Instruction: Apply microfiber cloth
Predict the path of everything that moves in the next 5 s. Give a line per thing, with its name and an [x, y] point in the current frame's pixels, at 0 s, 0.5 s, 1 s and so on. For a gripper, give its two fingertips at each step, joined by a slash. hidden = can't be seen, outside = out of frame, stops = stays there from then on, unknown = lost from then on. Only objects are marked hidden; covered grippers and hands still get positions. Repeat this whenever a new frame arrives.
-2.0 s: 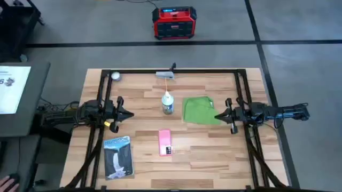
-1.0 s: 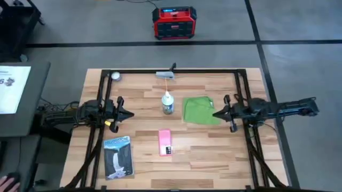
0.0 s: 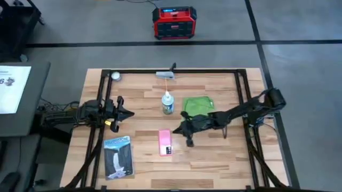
pink smartphone: [165, 142] [165, 142] [165, 143] [166, 143] [167, 142] [169, 141] [172, 144] [173, 145] [174, 146] [181, 138] [181, 137]
left gripper: [134, 114]/[134, 113] [134, 114]/[134, 113] [134, 114]/[134, 113] [134, 114]/[134, 113] [134, 114]/[134, 113] [134, 114]/[134, 113] [134, 114]/[134, 113] [137, 117]/[137, 116] [141, 122]/[141, 120] [152, 125]/[152, 124] [165, 139]/[166, 135]
right gripper: [173, 133]/[173, 132] [169, 136]/[168, 134] [166, 139]/[166, 136] [167, 140]/[166, 138] [168, 139]/[168, 137] [171, 139]/[170, 137] [174, 142]/[173, 140] [175, 143]/[174, 141] [176, 143]/[175, 141] [182, 137]/[181, 134] [182, 135]/[181, 133]

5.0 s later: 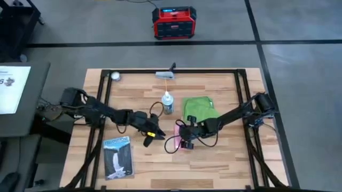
left gripper: [165, 139]/[166, 135] [165, 136]/[166, 132] [165, 137]/[166, 134] [172, 136]/[172, 134] [173, 136]/[174, 134] [172, 136]/[173, 133] [171, 136]/[172, 133] [172, 136]/[173, 134] [175, 138]/[176, 136] stops
right gripper: [182, 135]/[181, 133] [185, 137]/[184, 134] [187, 139]/[186, 137] [189, 141]/[188, 139] stops

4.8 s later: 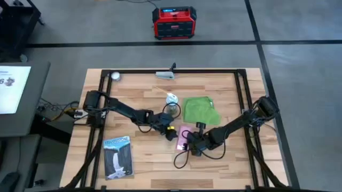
pink smartphone: [184, 138] [183, 138] [182, 139] [182, 139] [181, 138] [179, 138] [178, 138] [176, 137] [174, 131] [172, 129] [172, 129]
left gripper: [177, 138]/[178, 136] [178, 137]/[179, 135] [178, 137]/[179, 135] [175, 138]/[176, 136] [175, 138]/[177, 136] [176, 138]/[177, 136] [176, 137]/[177, 135] [176, 135]/[177, 133] [176, 138]/[177, 136] [169, 132]/[170, 129] [165, 128]/[166, 125]
right gripper: [189, 143]/[188, 141] [188, 143]/[187, 141] [187, 143]/[186, 141] [187, 143]/[186, 141] [186, 143]/[185, 140] [184, 142]/[183, 140] [182, 142]/[182, 139] [180, 141]/[180, 139] [179, 139]/[178, 137] stops

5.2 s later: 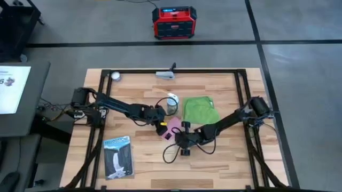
pink smartphone: [172, 129] [170, 130] [170, 140] [174, 148] [179, 152] [186, 151] stops
left gripper: [165, 128]/[166, 126] [165, 128]/[166, 126] [165, 129]/[166, 127] [165, 130]/[166, 128] [165, 131]/[166, 129] [166, 133]/[167, 131] [168, 136]/[169, 134] [171, 139]/[172, 137] [174, 141]/[175, 139] [176, 143]/[177, 141] [177, 143]/[178, 141]
right gripper: [176, 139]/[176, 137] [173, 131]/[173, 129] [173, 136]/[173, 134] [176, 143]/[176, 141] [181, 147]/[180, 145] [189, 148]/[188, 146] [195, 150]/[194, 147] stops

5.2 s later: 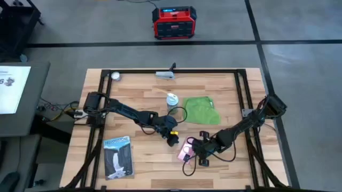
pink smartphone: [188, 150] [188, 150] [187, 150] [186, 149] [184, 149] [183, 148] [181, 146] [178, 145] stops
right gripper: [193, 150]/[192, 148] [193, 150]/[192, 148] [192, 151]/[192, 148] [190, 151]/[190, 149] [189, 150]/[189, 148] [188, 149]/[187, 147] [186, 148]/[185, 146] [184, 147]/[184, 145] [184, 147]/[184, 145] [183, 146]/[183, 144] [181, 146]/[180, 144]

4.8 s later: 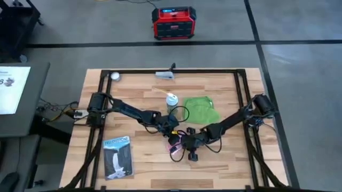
pink smartphone: [177, 145] [174, 142] [175, 141] [175, 139] [176, 137] [175, 137] [175, 138] [174, 134] [175, 131] [175, 129] [175, 127]
left gripper: [174, 145]/[182, 139] [175, 147]/[181, 139] [176, 145]/[180, 139] [177, 143]/[178, 138] [177, 141]/[177, 138] [178, 141]/[178, 138] [180, 141]/[179, 139] [180, 139]/[179, 137] [181, 137]/[180, 134] [182, 134]/[181, 131] [183, 132]/[182, 129]
right gripper: [182, 146]/[181, 144] [179, 145]/[178, 143] [181, 143]/[181, 141] [184, 141]/[183, 139] [186, 139]/[186, 137] [184, 135]/[183, 133] [184, 131]/[184, 129] [199, 127]/[199, 125] [194, 129]/[194, 125] [189, 131]/[190, 125] [185, 132]/[186, 125]

